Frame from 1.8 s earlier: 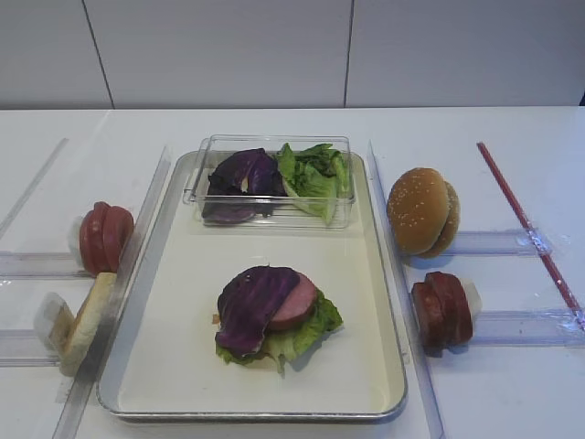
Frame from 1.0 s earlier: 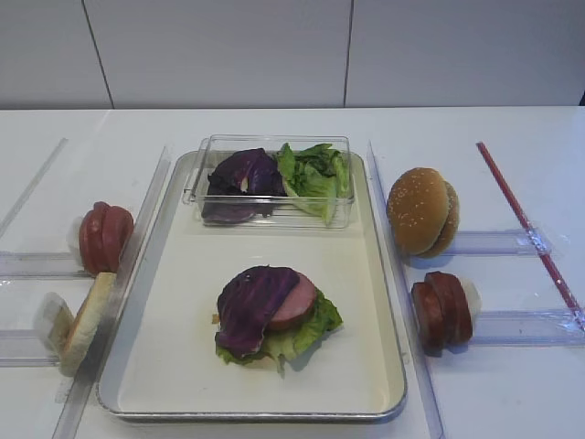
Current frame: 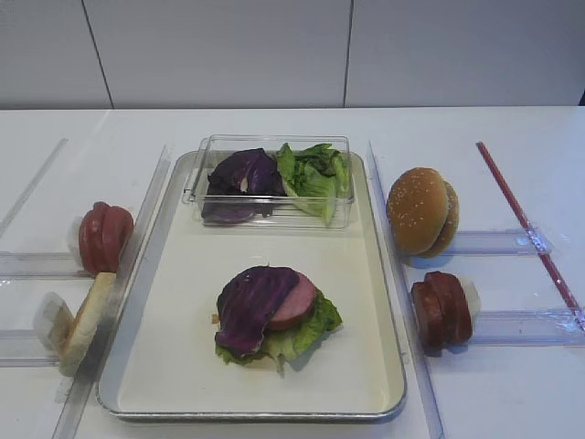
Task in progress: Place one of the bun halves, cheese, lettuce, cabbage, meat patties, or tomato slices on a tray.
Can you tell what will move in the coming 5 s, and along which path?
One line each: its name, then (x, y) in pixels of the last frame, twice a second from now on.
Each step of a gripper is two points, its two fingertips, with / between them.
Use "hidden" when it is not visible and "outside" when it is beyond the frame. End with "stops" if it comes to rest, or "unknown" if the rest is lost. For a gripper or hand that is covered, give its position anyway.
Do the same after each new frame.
robot's right gripper: outside outside outside (452, 69)/(498, 85) (411, 136)/(454, 147) (405, 171)/(448, 177) (404, 183)/(438, 188) (409, 185)/(433, 189) (399, 193)/(420, 197) (406, 195)/(421, 197) (409, 195)/(421, 197)

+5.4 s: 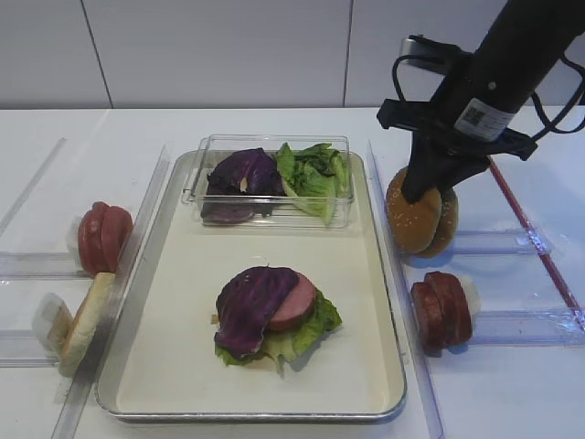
sesame top bun: (414, 209) (415, 201) (419, 179) (425, 166) (433, 162) (433, 200) (386, 251) (341, 227) (297, 207) (258, 239) (261, 261)
robot's right gripper: (408, 194)/(421, 196) (409, 187)/(422, 189) (413, 166)/(426, 168) (410, 133)/(423, 136) (430, 148)/(444, 151) (430, 182)/(443, 186) (388, 235)/(399, 240) (353, 176)/(362, 185) (310, 185)/(316, 198) (270, 217)/(277, 229) (271, 242)/(278, 254)

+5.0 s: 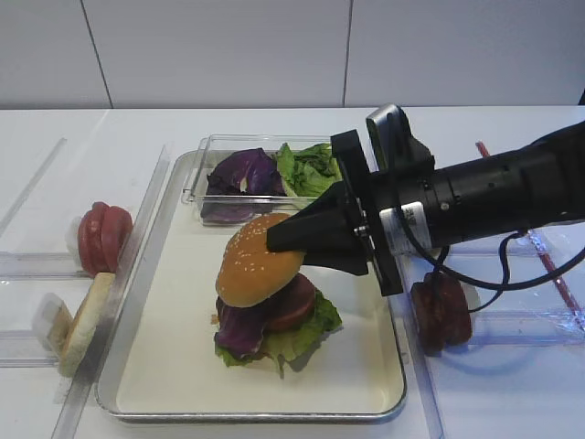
sesame top bun: (261, 260) (263, 273) (266, 280) (269, 284) (272, 287) (274, 289) (277, 291) stops
stack of dark red meat patties: (441, 310) (441, 310) (441, 310) (441, 310) (442, 310) (444, 309) (445, 308) (450, 306) (460, 302) stops
robot's right gripper: (271, 240)/(277, 252) (272, 252)/(279, 263) (276, 265)/(283, 275) (277, 264)/(284, 275) (269, 251)/(290, 282) (270, 250)/(292, 282) (276, 264)/(301, 294) (299, 256)/(323, 286) (307, 255)/(329, 286) (324, 232)/(343, 266) (324, 232)/(342, 265)

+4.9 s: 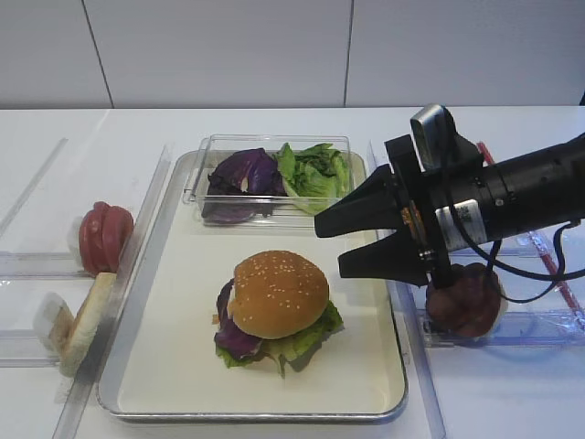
stack of dark red meat patties: (463, 300) (457, 301) (451, 302) (445, 304) (441, 303) stops
robot's right gripper: (324, 232)/(342, 265) (323, 219)/(341, 253) (302, 236)/(322, 268) (296, 239)/(316, 271) (294, 220)/(313, 254) (290, 177)/(309, 213) (301, 126)/(329, 155) (360, 133)/(396, 149) (471, 145)/(505, 144) outside outside

